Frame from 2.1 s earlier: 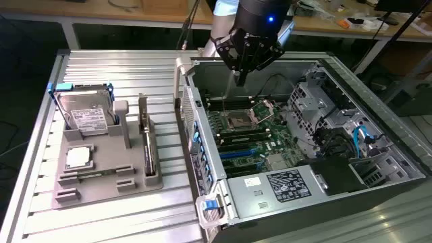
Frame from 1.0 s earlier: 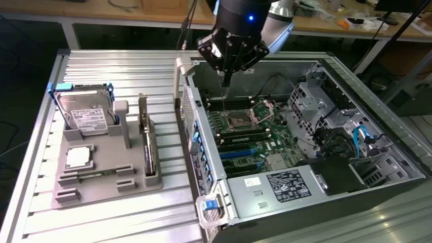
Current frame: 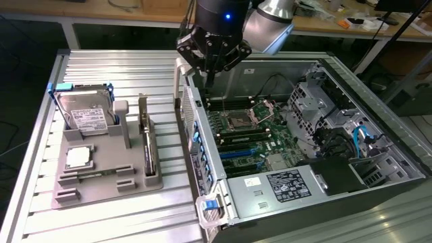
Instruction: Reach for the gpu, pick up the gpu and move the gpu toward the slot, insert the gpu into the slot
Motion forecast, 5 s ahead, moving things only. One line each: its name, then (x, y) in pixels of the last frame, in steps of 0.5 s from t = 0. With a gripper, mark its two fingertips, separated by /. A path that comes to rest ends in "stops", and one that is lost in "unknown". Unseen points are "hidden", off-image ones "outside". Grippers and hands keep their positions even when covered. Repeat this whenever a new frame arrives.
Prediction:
gripper: (208, 83)/(208, 83) (197, 84)/(197, 84) (185, 84)/(185, 84) (174, 85)/(173, 85) (161, 86)/(161, 86) (148, 87)/(148, 87) (134, 88)/(134, 88) (130, 88)/(130, 88) stops

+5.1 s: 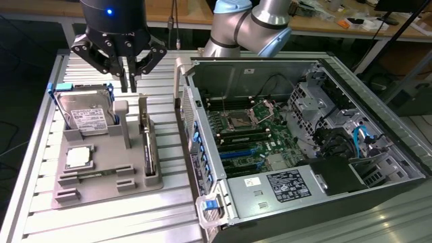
gripper: (131, 88)/(128, 88) (139, 88)/(121, 88) (145, 86)/(113, 87) (148, 86)/(110, 88) (148, 90)/(110, 92) (149, 94)/(112, 96) (150, 98)/(113, 101) (149, 101)/(112, 103) (149, 103)/(113, 107) (149, 105)/(114, 110) (152, 107)/(117, 112)

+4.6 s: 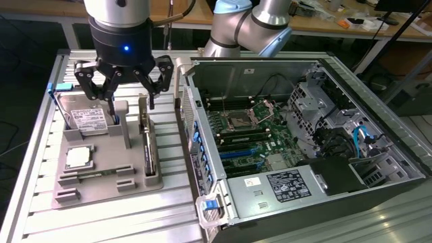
gripper: (150, 106)/(115, 111) (152, 108)/(117, 112) (155, 110)/(121, 114) (156, 113)/(122, 118) (157, 117)/(124, 121) (157, 119)/(125, 124) (157, 123)/(126, 127) (158, 126)/(127, 130) (158, 128)/(127, 133) (158, 131)/(128, 136) (158, 133)/(128, 138)

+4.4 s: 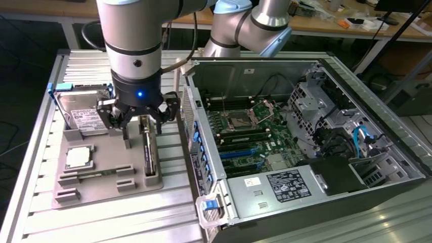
gripper: (158, 130)/(128, 135) (158, 133)/(128, 137) (158, 135)/(129, 140) (158, 138)/(129, 143) (158, 139)/(129, 143) (158, 139)/(129, 143) (157, 139)/(130, 143) (155, 140)/(133, 143) (153, 140)/(135, 143) stops

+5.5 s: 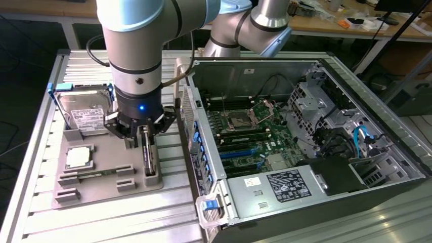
graphics card: (146, 139) (146, 139) (146, 139) (146, 139) (146, 139) (146, 139) (146, 138) (146, 136) (145, 135) (145, 133) (144, 130)
gripper: (151, 141)/(137, 143) (150, 141)/(139, 143) (148, 142)/(140, 143) (149, 142)/(141, 143) (149, 142)/(141, 143) (149, 141)/(141, 143) (149, 140)/(140, 141) (148, 138)/(140, 139) (148, 136)/(140, 137) (148, 134)/(139, 135) (148, 131)/(139, 132)

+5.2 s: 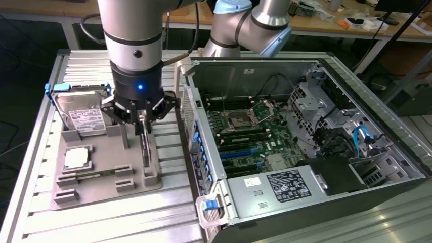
graphics card: (144, 128) (143, 122) (142, 116) (141, 108) (140, 101) (140, 94) (139, 84) (138, 72) (144, 70) (153, 69) (168, 68)
gripper: (148, 129)/(139, 130) (147, 124)/(138, 125) (147, 116)/(137, 118) (146, 109)/(136, 110) (145, 99)/(135, 100) (144, 90)/(133, 90) (143, 79)/(132, 80) (142, 66)/(130, 67) (147, 65)/(135, 66) (157, 65)/(146, 65) (171, 65)/(161, 65)

